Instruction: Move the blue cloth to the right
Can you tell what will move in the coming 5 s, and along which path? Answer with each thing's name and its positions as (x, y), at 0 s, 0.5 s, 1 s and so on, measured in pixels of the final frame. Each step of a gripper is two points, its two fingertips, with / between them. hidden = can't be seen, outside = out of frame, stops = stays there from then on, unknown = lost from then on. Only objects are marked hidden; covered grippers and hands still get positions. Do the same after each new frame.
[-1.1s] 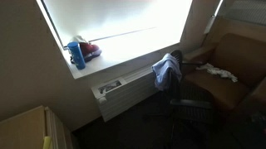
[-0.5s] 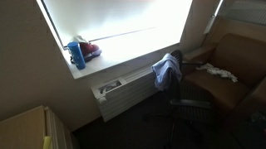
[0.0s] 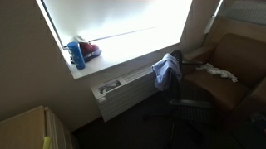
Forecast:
black robot gripper: outside outside (241, 64)/(250, 67) (233, 58)/(242, 62) (219, 58)/(227, 62) (208, 60)/(214, 64) (199, 61)/(205, 64) (182, 64)/(188, 68) (178, 67)/(183, 72) (174, 69)/(179, 76) (172, 68)/(177, 75)

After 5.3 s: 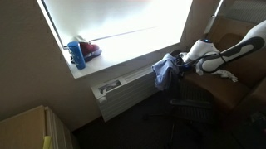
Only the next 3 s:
light blue cloth: (166, 71) (166, 71) (167, 71) (171, 58) (171, 61) (171, 62) (172, 63)
black robot gripper: (171, 67)/(175, 74) (171, 66)/(173, 68) (175, 48)/(176, 49) (182, 33)/(183, 35) (184, 51)/(185, 52) (184, 58)/(187, 60) (184, 63)/(188, 66)

